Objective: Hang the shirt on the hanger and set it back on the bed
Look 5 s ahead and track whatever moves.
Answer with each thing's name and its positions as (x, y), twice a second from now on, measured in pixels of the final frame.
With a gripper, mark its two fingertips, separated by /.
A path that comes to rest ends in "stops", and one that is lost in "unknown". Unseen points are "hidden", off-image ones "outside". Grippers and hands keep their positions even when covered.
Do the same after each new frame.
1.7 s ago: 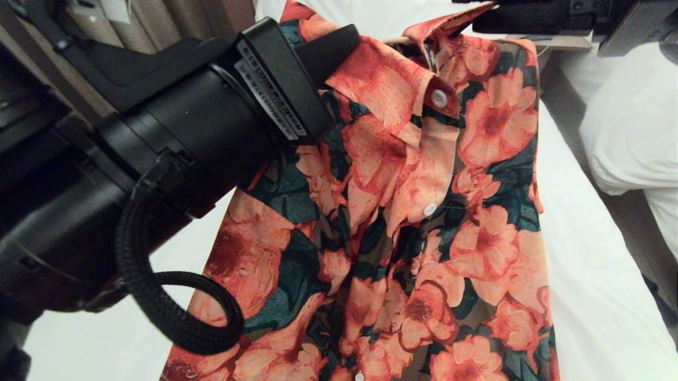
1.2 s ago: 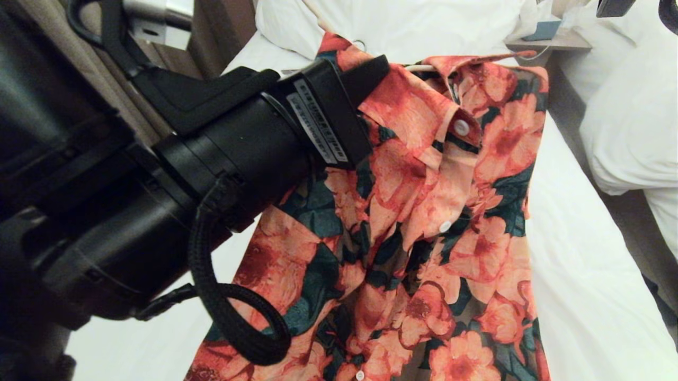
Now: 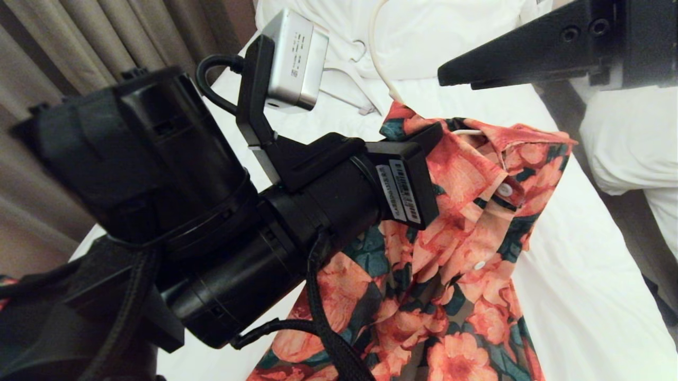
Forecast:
orange floral shirt: (422, 254) (422, 254) (422, 254) (422, 254) (423, 254) (429, 254) (429, 251) (429, 245) (429, 240) (429, 223) (429, 204)
cream wire hanger: (436, 135) (436, 135) (436, 136) (436, 137) (442, 139) (449, 144) (449, 146) (452, 145) (457, 129) (461, 99) (465, 67)
robot's left gripper: (435, 132)/(439, 132) (435, 130)/(439, 130) (435, 128)/(438, 128) (434, 124)/(437, 124) (440, 130)/(443, 130) (416, 130)/(462, 133) (385, 117)/(466, 120) (346, 91)/(409, 84) (315, 67)/(316, 67) (273, 81)/(274, 81) (240, 64)/(241, 63)
robot's right gripper: (439, 76)/(472, 81) (357, 91)/(415, 82) (322, 82)/(384, 74) (333, 74)/(337, 74) (337, 76)/(341, 76) (349, 69)/(353, 69) (366, 55)/(369, 55) (403, 47)/(405, 47) (417, 29)/(420, 29) outside outside

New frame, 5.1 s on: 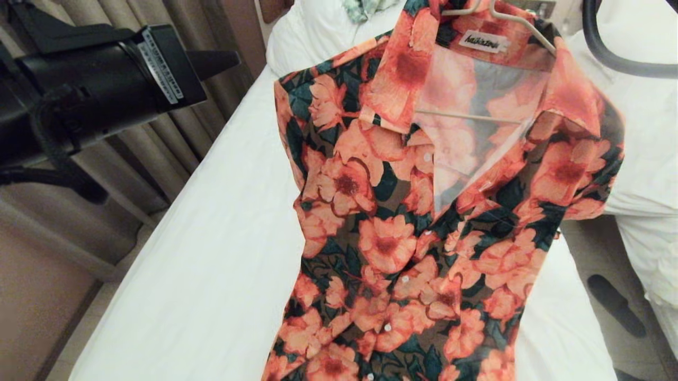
orange floral shirt: (429, 199) (429, 184) (429, 171) (430, 171) (432, 171) (432, 175) (431, 178) (430, 181) (427, 193) (425, 198) (423, 202)
cream wire hanger: (466, 58) (466, 58) (466, 59) (466, 61) (466, 62) (464, 66) (462, 70) (460, 74) (448, 92) (442, 104) (438, 110)
robot's left gripper: (240, 65)/(241, 65) (238, 67)/(239, 67) (241, 70)/(242, 70) (242, 70)/(243, 70) (242, 70)/(243, 70) (244, 73)/(245, 73) (245, 73)/(246, 73) (247, 72)/(248, 72) (302, 84)/(303, 84) (357, 111)/(363, 110) (351, 122)/(399, 117)
robot's right gripper: outside outside outside outside outside outside outside outside outside outside (405, 8)/(408, 7)

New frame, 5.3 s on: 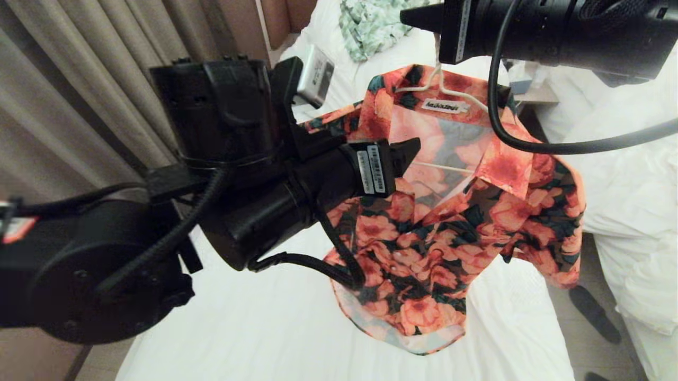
orange floral shirt: (422, 205) (422, 208) (424, 210) (413, 199) (413, 199) (418, 202) (436, 222) (444, 248) (431, 263) (423, 284) (421, 298)
cream wire hanger: (435, 114) (432, 119) (435, 121) (442, 119) (438, 119) (436, 122) (432, 127) (418, 130) (400, 130) (391, 146) (394, 184)
robot's left gripper: (360, 145)/(419, 146) (369, 161)/(424, 166) (380, 158)/(382, 158) (305, 119)/(305, 119) (277, 124)/(278, 124) (273, 129)/(279, 130) (250, 119)/(287, 122) (242, 112)/(269, 113) (248, 109)/(249, 109) (248, 111)/(249, 111) (242, 110)/(243, 110)
robot's right gripper: (402, 15)/(405, 15) (400, 24)/(402, 23) (406, 27)/(408, 26) (425, 31)/(427, 30) (425, 34)/(428, 34) (421, 42)/(424, 41) (416, 51)/(418, 51) (406, 69)/(408, 68) (396, 73)/(398, 72) (384, 56)/(386, 57) (393, 126)/(395, 126)

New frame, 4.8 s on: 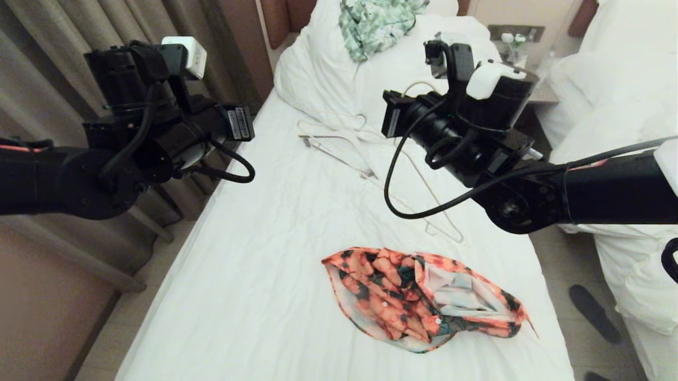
cream wire hanger: (389, 162) (401, 216) (409, 250) (425, 281) (417, 263) (422, 259) (431, 258) (422, 269) stops
robot's left gripper: (243, 110)/(244, 110) (245, 110)/(246, 110) (250, 112)/(251, 112) (254, 113)/(255, 113) (250, 105)/(251, 105) (232, 93)/(233, 93) (218, 87)/(219, 87) (226, 89)/(227, 89) (231, 94)/(232, 94) (219, 115)/(220, 115) (159, 158)/(160, 158)
robot's right gripper: (385, 94)/(388, 94) (389, 166)/(391, 166) (384, 202)/(386, 202) (395, 235)/(396, 234) (391, 248)/(405, 242) (400, 258)/(427, 246) (401, 254)/(437, 248) (408, 268)/(448, 265) (431, 268)/(439, 267) (477, 249)/(478, 249) (566, 237)/(567, 237)

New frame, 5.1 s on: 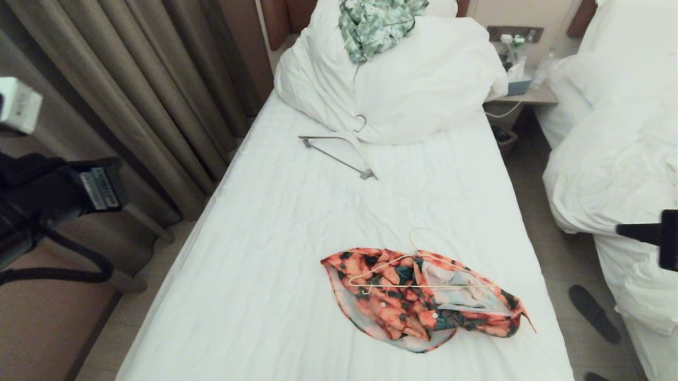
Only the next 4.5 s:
robot's left gripper: (122, 164)/(123, 164) outside outside outside outside stops
robot's right gripper: (616, 232)/(618, 232) outside outside outside outside outside outside outside stops

